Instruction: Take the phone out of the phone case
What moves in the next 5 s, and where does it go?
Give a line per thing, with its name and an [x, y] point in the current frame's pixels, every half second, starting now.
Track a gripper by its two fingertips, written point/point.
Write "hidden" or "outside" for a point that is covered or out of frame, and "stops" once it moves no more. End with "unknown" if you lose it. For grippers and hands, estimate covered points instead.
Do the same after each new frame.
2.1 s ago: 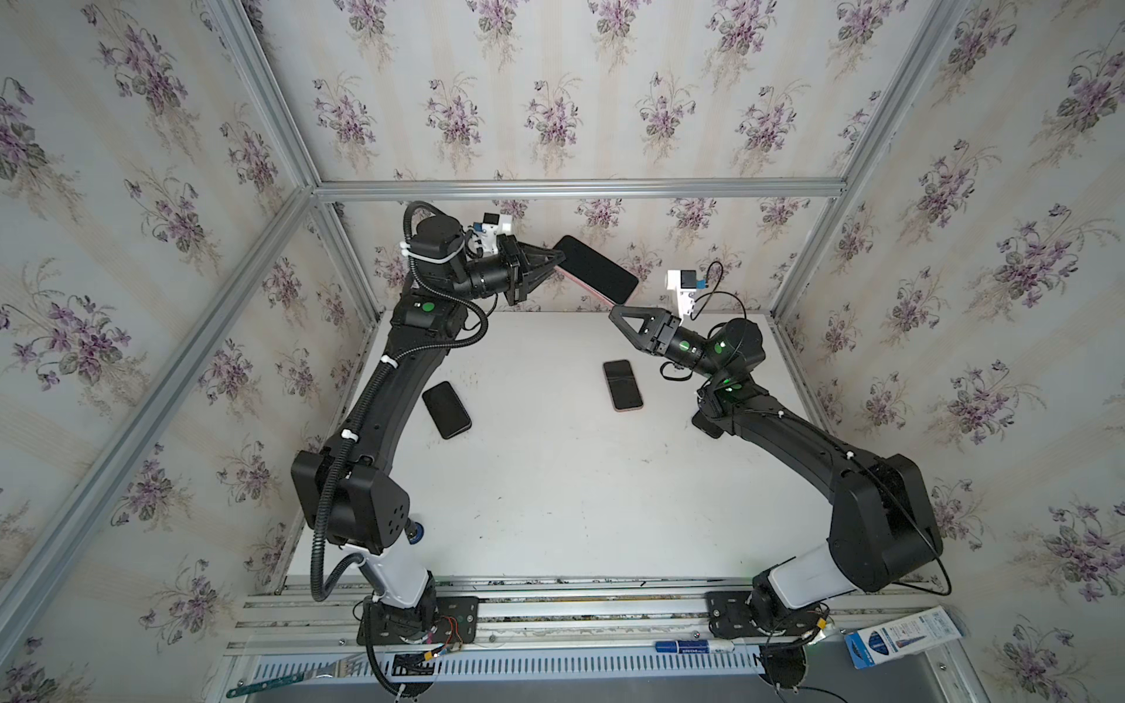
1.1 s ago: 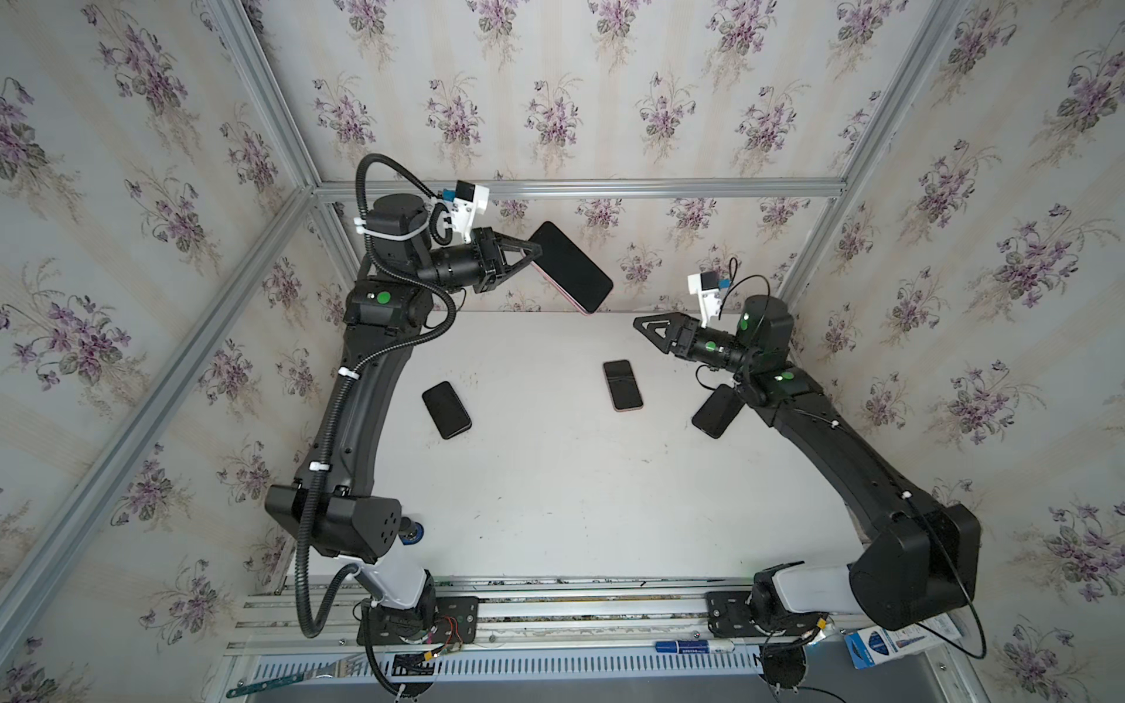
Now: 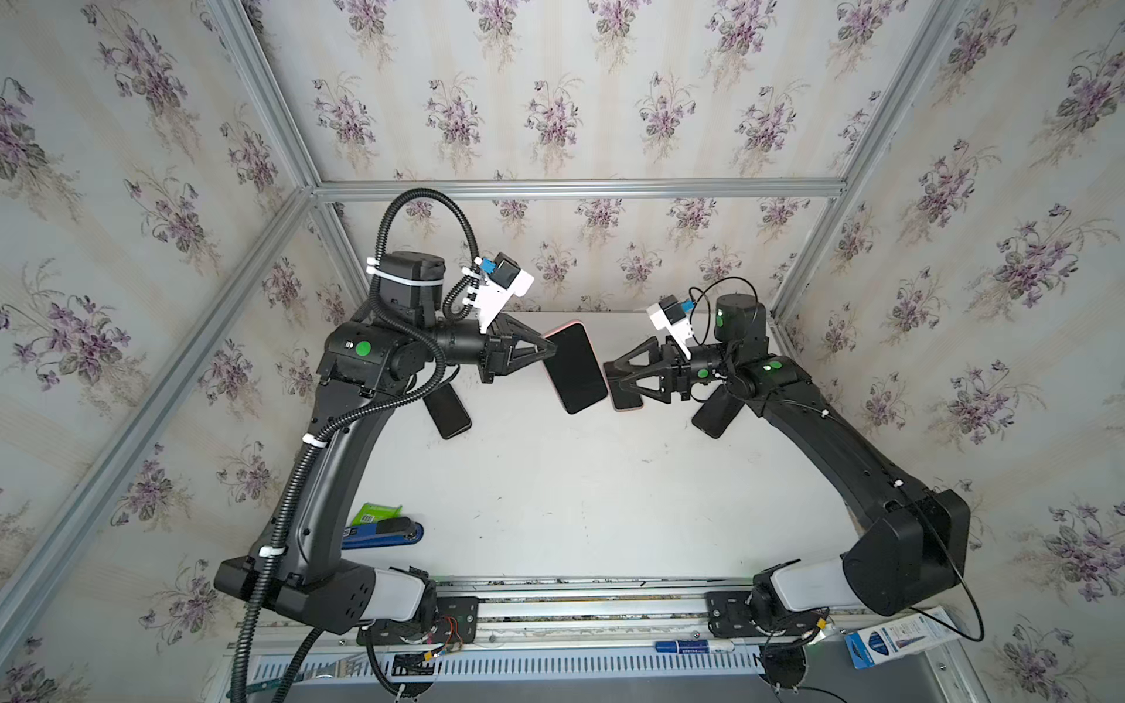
black smartphone: [573, 367] [578, 388] [579, 395] [581, 400] [582, 408] [583, 418] [584, 428] [581, 424] [587, 418] [593, 410] [594, 407]
pink phone case: [573, 367] [578, 387] [579, 393] [581, 398] [582, 406] [583, 416] [584, 426] [581, 422] [587, 417] [593, 408] [594, 405]
robot's left gripper: [553, 344]/[555, 347] [561, 364]/[562, 367] [564, 371]/[565, 375] [565, 375]/[567, 379] [567, 379]/[569, 383] [575, 395]/[577, 399] [577, 407]/[579, 410] [579, 401]/[580, 404] [594, 384]/[596, 387] stops
robot's right gripper: [621, 382]/[616, 365] [615, 420]/[608, 404] [610, 430]/[605, 417] [607, 433]/[604, 425] [606, 435]/[605, 434] [604, 452]/[603, 448] [607, 459]/[605, 455] [600, 458]/[599, 453] [592, 450]/[589, 439] [594, 451]/[588, 428] [609, 451]/[604, 425]

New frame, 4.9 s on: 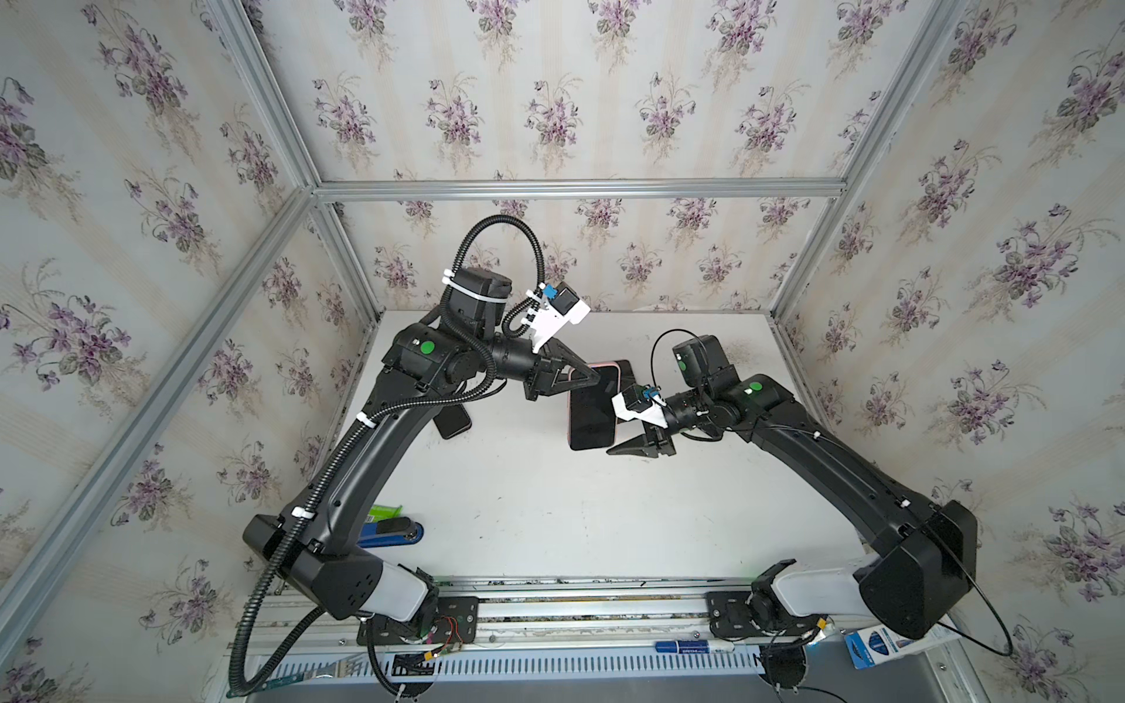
black smartphone: [594, 408] [593, 404] [594, 406] [595, 402] [601, 385] [599, 368] [588, 338] [589, 319] [591, 315] stops
pink phone case: [594, 406] [593, 403] [594, 404] [595, 402] [601, 385] [599, 367] [587, 338] [587, 321] [589, 317] stops
robot's left gripper: [597, 375]/[598, 378] [595, 372]/[597, 375] [596, 373]/[597, 376] [599, 369]/[600, 373] [609, 352]/[611, 354] [608, 335]/[609, 338] [594, 304]/[596, 305] [575, 282]/[576, 279] stops
robot's right gripper: [608, 451]/[602, 425] [607, 446]/[603, 432] [609, 447]/[608, 441] [606, 447]/[604, 442] [596, 443]/[593, 435] [603, 445]/[599, 427] [615, 404]/[619, 385] [614, 366]/[614, 363] [615, 364]/[612, 361] [611, 361]/[606, 358] [610, 359]/[604, 356]

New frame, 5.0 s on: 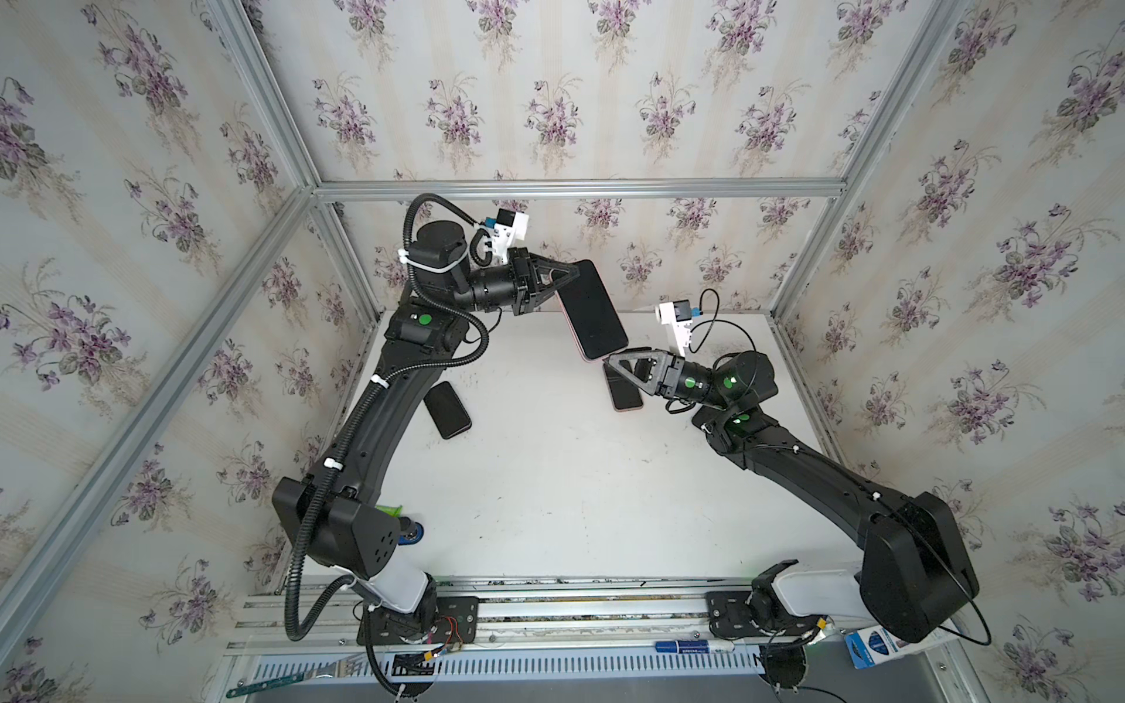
black smartphone: [591, 309] [589, 308] [588, 308] [586, 309] [584, 310] [584, 307] [585, 302] [589, 301] [596, 334] stops
pink phone case: [589, 311] [588, 310] [586, 309] [584, 311] [582, 312] [582, 309] [584, 306] [584, 304] [592, 337] stops
robot's left gripper: [577, 274]/[578, 271] [576, 270]/[577, 268] [573, 275]/[574, 272] [570, 277]/[572, 275] [569, 279]/[570, 277] [570, 276]/[571, 274] [570, 274]/[571, 272] [570, 275]/[572, 273] [581, 302]/[582, 300] stops
robot's right gripper: [610, 358]/[604, 356] [605, 357]/[600, 355] [605, 356]/[600, 354] [602, 356]/[597, 356] [601, 354]/[595, 357] [600, 349]/[595, 354] [602, 344]/[599, 346] [601, 336]/[599, 340] [607, 318]/[604, 321] [612, 330]/[609, 332] [611, 351]/[610, 352]

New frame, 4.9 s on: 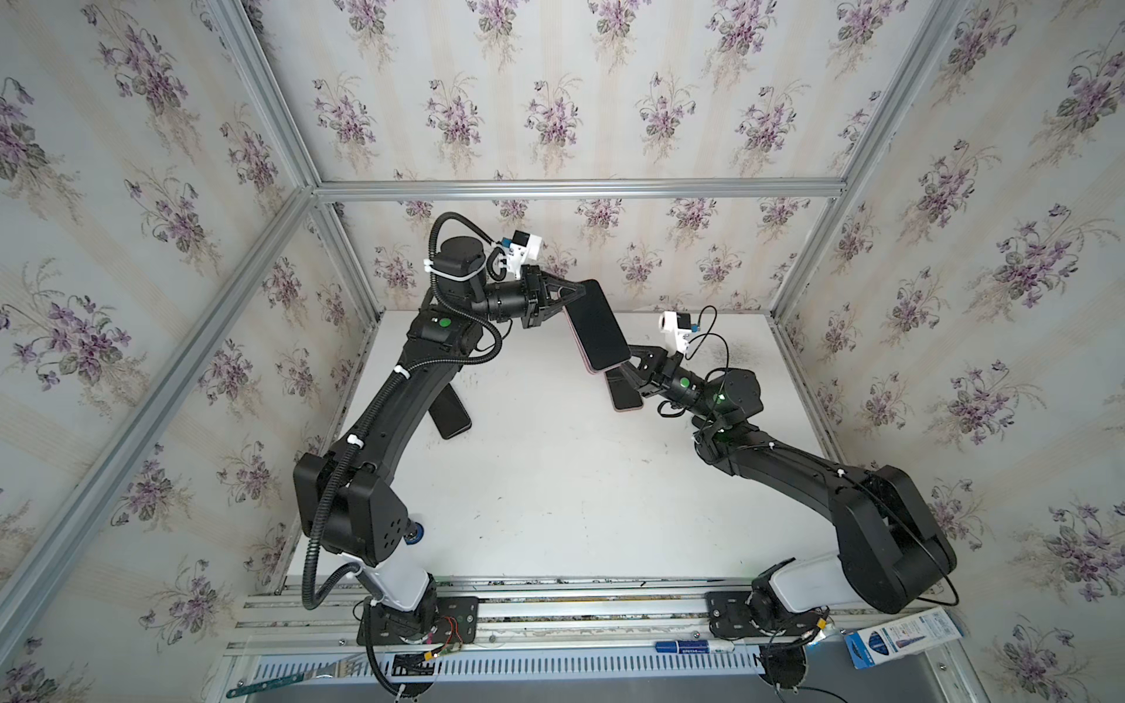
black smartphone: [596, 325] [591, 373] [587, 425] [580, 434] [568, 443] [563, 447] [558, 451] [553, 451] [548, 446] stops
pink phone case: [592, 329] [585, 378] [582, 434] [578, 439] [582, 443] [587, 445] [591, 447] [593, 449] [590, 449] [584, 446] [577, 444]
robot's left gripper: [582, 292]/[583, 289] [579, 348]/[581, 345] [578, 406]/[581, 403] [571, 424]/[581, 417] [557, 433]/[583, 419] [542, 432]/[575, 420] [540, 440]/[571, 429] [531, 442]/[565, 428] [527, 439]/[560, 424] [519, 429]/[553, 416] [515, 430]/[550, 416]
robot's right gripper: [611, 348]/[609, 349] [600, 393]/[600, 395] [591, 449]/[592, 451] [590, 450]/[591, 452] [590, 451]/[591, 453] [591, 457]/[592, 459] [594, 458]/[594, 460] [609, 454]/[610, 456] [607, 473]/[609, 474] [589, 457]/[591, 459] [576, 447]/[594, 464]

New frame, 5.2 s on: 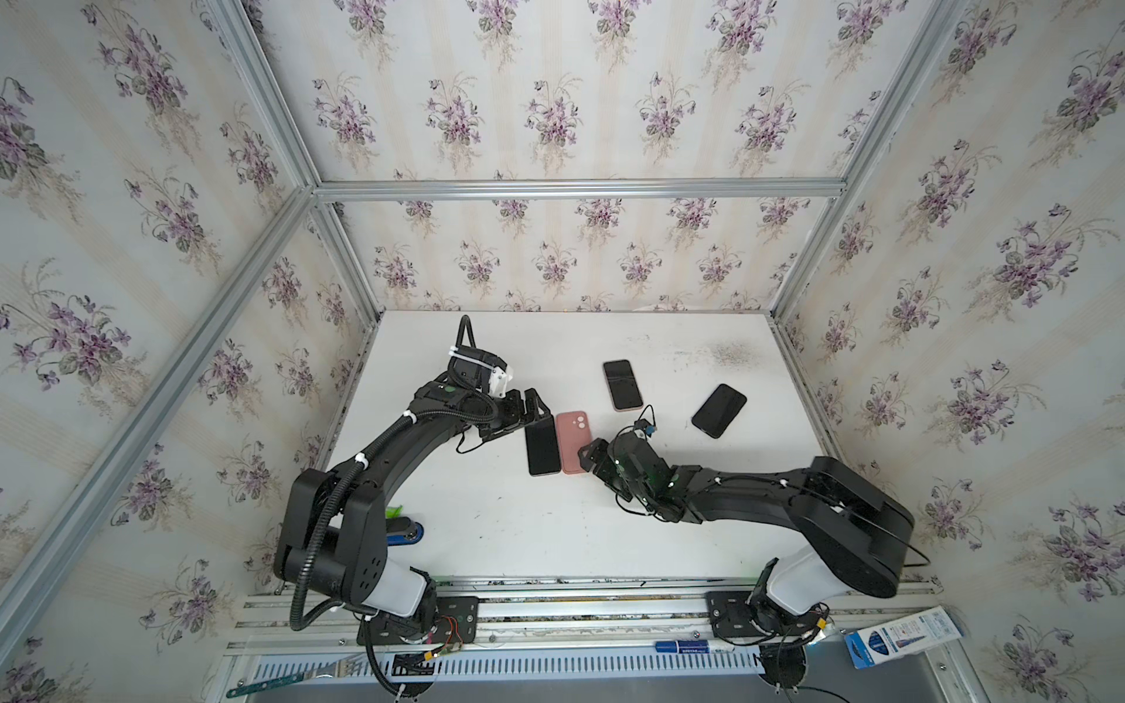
robot's left gripper: [515, 429]/[549, 415] [522, 392]/[559, 385] [540, 401]/[580, 404] [537, 405]/[578, 406] [539, 403]/[580, 403] [543, 398]/[583, 397] [545, 397]/[586, 394] [553, 391]/[590, 380] [573, 388]/[606, 372] [579, 396]/[611, 376] [589, 393]/[613, 374]
robot's right gripper: [580, 451]/[606, 472] [623, 415]/[664, 424] [604, 409]/[639, 403] [614, 407]/[648, 398] [611, 401]/[643, 394] [613, 402]/[643, 395] [618, 404]/[645, 396] [623, 410]/[650, 402] [626, 418]/[654, 413] [616, 417]/[642, 414] [608, 421]/[631, 418]

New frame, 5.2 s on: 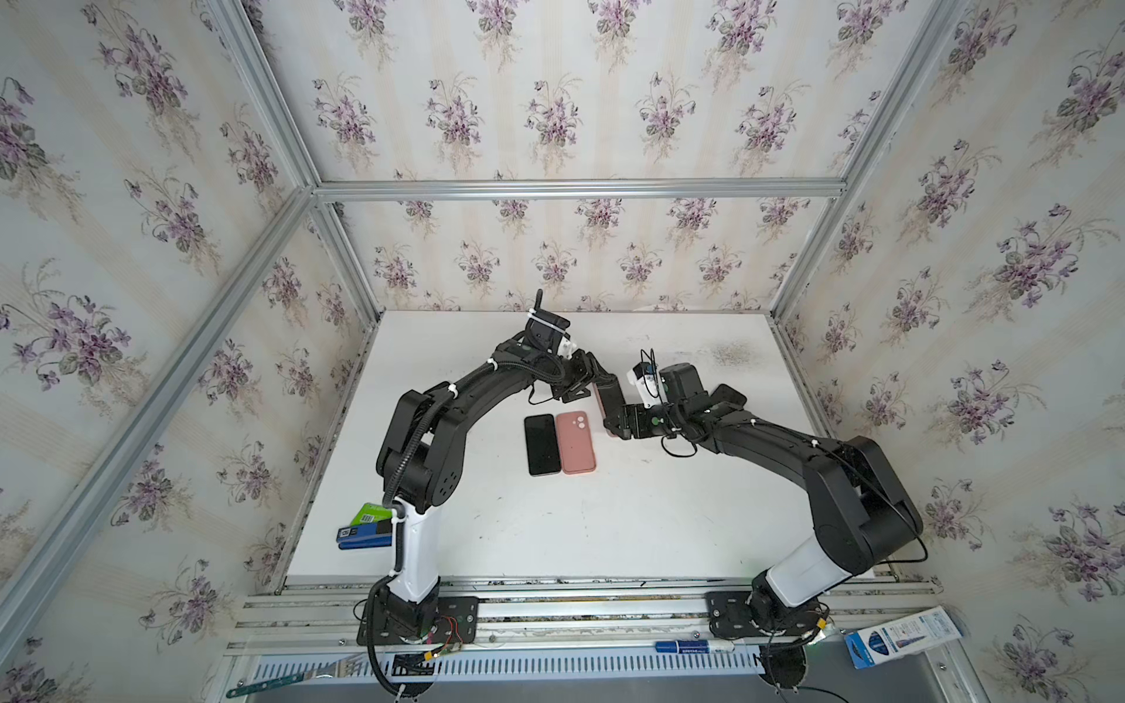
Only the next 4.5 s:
black smartphone in pink case: [612, 401] [606, 406] [606, 406] [593, 325] [598, 288] [599, 282] [593, 282] [589, 285] stops
robot's left gripper: [592, 393]/[610, 379] [597, 392]/[603, 387] [597, 388]/[600, 386] [574, 297]/[576, 295] [578, 265]/[579, 262] [578, 265]/[579, 262] [567, 262]/[568, 259] [568, 273]/[568, 270] stops
robot's right gripper: [605, 422]/[628, 420] [601, 427]/[623, 424] [602, 427]/[624, 425] [631, 390]/[652, 404] [618, 350]/[620, 365] [608, 315]/[604, 324] [611, 332]/[606, 341] [597, 313]/[593, 320] [595, 324]/[595, 325] [588, 330]/[588, 330]

